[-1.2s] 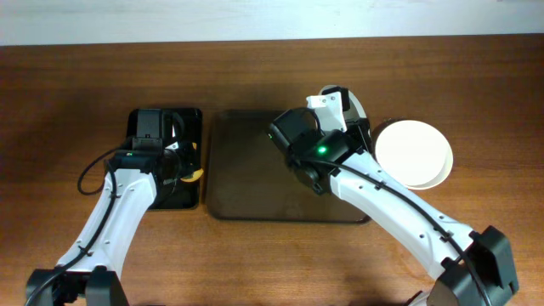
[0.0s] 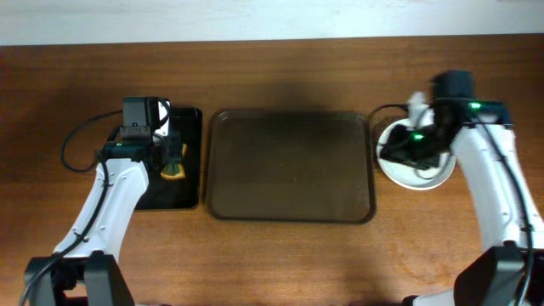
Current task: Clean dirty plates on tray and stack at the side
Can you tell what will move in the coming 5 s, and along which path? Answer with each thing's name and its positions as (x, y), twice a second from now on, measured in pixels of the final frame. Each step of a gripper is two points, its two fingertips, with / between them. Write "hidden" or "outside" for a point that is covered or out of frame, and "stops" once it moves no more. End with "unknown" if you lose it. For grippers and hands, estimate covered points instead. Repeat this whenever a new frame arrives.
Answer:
robot's left gripper: (166, 143)/(167, 143) (173, 155)/(180, 155) (176, 167)/(186, 166) (168, 166)/(190, 165) (156, 196)/(197, 192) (144, 195)/(190, 194) (143, 195)/(190, 195) (144, 195)/(190, 195) (144, 195)/(190, 195) (142, 195)/(189, 195) (138, 186)/(186, 189)
robot's right gripper: (381, 155)/(397, 159) (349, 162)/(366, 163) (349, 162)/(366, 163) (350, 163)/(366, 164) (360, 153)/(404, 152) (379, 194)/(425, 192) (385, 190)/(433, 188) (390, 185)/(437, 183) (380, 191)/(426, 186) stops

